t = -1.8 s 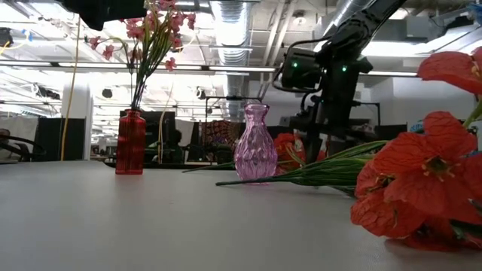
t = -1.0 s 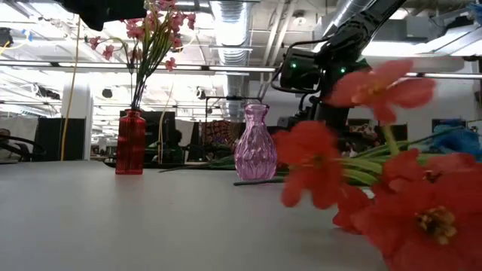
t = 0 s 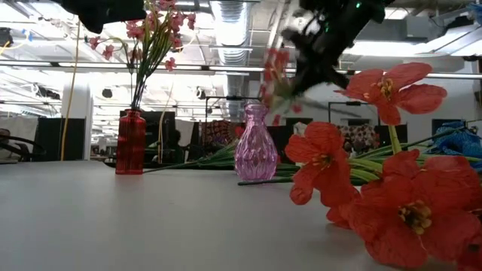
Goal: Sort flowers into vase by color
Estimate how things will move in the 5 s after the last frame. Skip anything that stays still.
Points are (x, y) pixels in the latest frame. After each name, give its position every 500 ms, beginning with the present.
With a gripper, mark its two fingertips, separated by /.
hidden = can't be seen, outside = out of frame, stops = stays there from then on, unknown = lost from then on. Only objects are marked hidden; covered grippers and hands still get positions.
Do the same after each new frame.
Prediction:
small red flower bunch: (295, 93) (275, 17) (249, 12) (241, 15) (258, 15) (257, 17) (257, 19) (256, 21) (256, 28) (256, 39) (253, 49)
robot's right gripper: (289, 92)/(290, 93) (270, 3)/(270, 5) outside outside outside (258, 11)/(259, 13) (258, 15)/(259, 17) (258, 16)/(258, 18) (258, 16)/(259, 25) (259, 37)/(261, 49) (266, 66)/(268, 73)

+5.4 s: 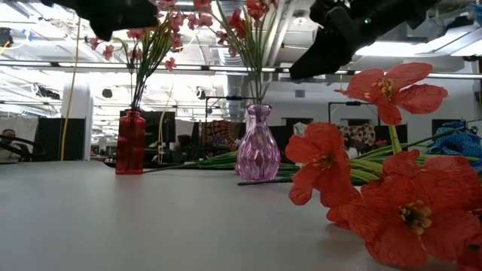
small red flower bunch: (251, 57) (251, 60) (251, 60) (251, 60) (256, 60) (267, 60) (275, 60) stops
robot's left gripper: (159, 22)/(159, 13) (190, 59)/(196, 59) (210, 100)/(218, 103) (208, 136)/(217, 140) (207, 145)/(216, 148) (215, 137)/(224, 141) (216, 138)/(224, 140) (216, 142)/(223, 144) (216, 147)/(223, 148) (214, 152)/(221, 154) (213, 154)/(220, 156)
robot's right gripper: (291, 72)/(293, 77) (295, 82)/(299, 88) (298, 86)/(302, 91) stops

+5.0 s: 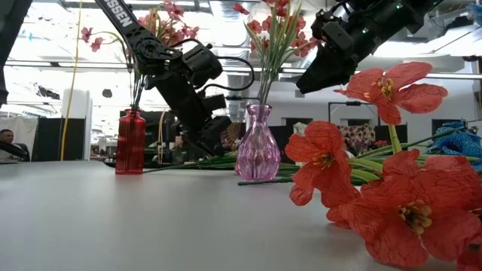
red flower bunch with long leaves: (233, 157) (233, 157) (235, 149) (237, 142) (237, 127) (231, 99) (227, 71) (234, 47) (239, 28) (242, 17) hidden
robot's left gripper: (213, 154)/(220, 156) (211, 173)/(218, 175) (217, 172)/(219, 173) (224, 170)/(224, 170) (233, 136)/(233, 136) (228, 114)/(229, 113) (226, 84)/(227, 84) (231, 60)/(232, 60) (240, 40)/(240, 39) (240, 17)/(241, 16) outside

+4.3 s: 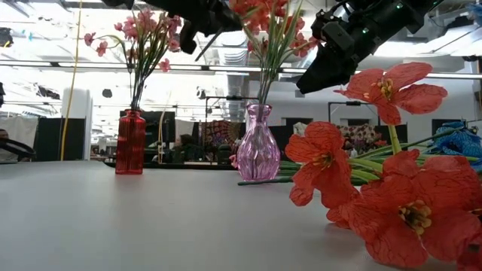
red flower bunch with long leaves: (242, 17) hidden hidden hidden (264, 9) (270, 11) (281, 16) (283, 24) (280, 30) (278, 34) (273, 38)
robot's left gripper: (242, 27)/(242, 26) outside outside outside outside (292, 2)/(293, 1) (298, 16)/(299, 15) (299, 28)/(300, 28) (299, 32)/(303, 28) (287, 42)/(299, 34) (286, 20)/(301, 4)

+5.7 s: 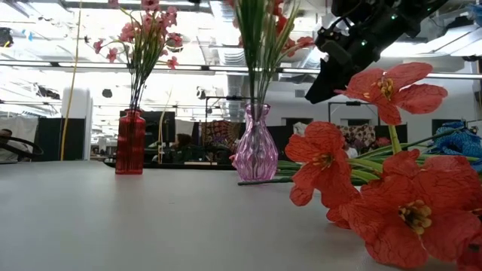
red flower bunch with long leaves: (290, 163) (290, 163) (290, 163) (290, 163) (290, 163) (290, 163) (290, 164) (292, 165) (289, 149) (285, 120) (280, 92)
robot's left gripper: outside outside (242, 29)/(249, 16) (224, 64)/(224, 58) (180, 117)/(178, 118) (186, 127)/(186, 120) (187, 126)/(188, 119) (187, 125)/(189, 118) (187, 125)/(189, 118) (189, 122)/(194, 114) (196, 96)/(205, 88)
robot's right gripper: (307, 97)/(312, 101) (307, 98)/(312, 101) (306, 97)/(312, 101) (307, 98)/(313, 102) (315, 108)/(322, 111) (314, 133)/(321, 134) (314, 166)/(321, 165) (316, 176)/(321, 175) (318, 176)/(318, 176) (311, 150)/(312, 150) (298, 98)/(299, 99)

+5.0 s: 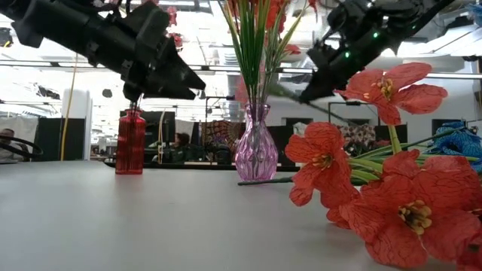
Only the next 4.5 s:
red flower bunch with long leaves: (280, 92) (302, 46) (323, 8) (342, 4) (346, 3) hidden hidden (340, 6) (345, 5) (348, 4)
robot's left gripper: (196, 96)/(205, 88) (185, 63)/(190, 51) (174, 7)/outside outside outside outside outside outside outside outside
robot's right gripper: (298, 98)/(299, 99) (303, 46)/(303, 47) outside outside outside outside outside outside outside outside

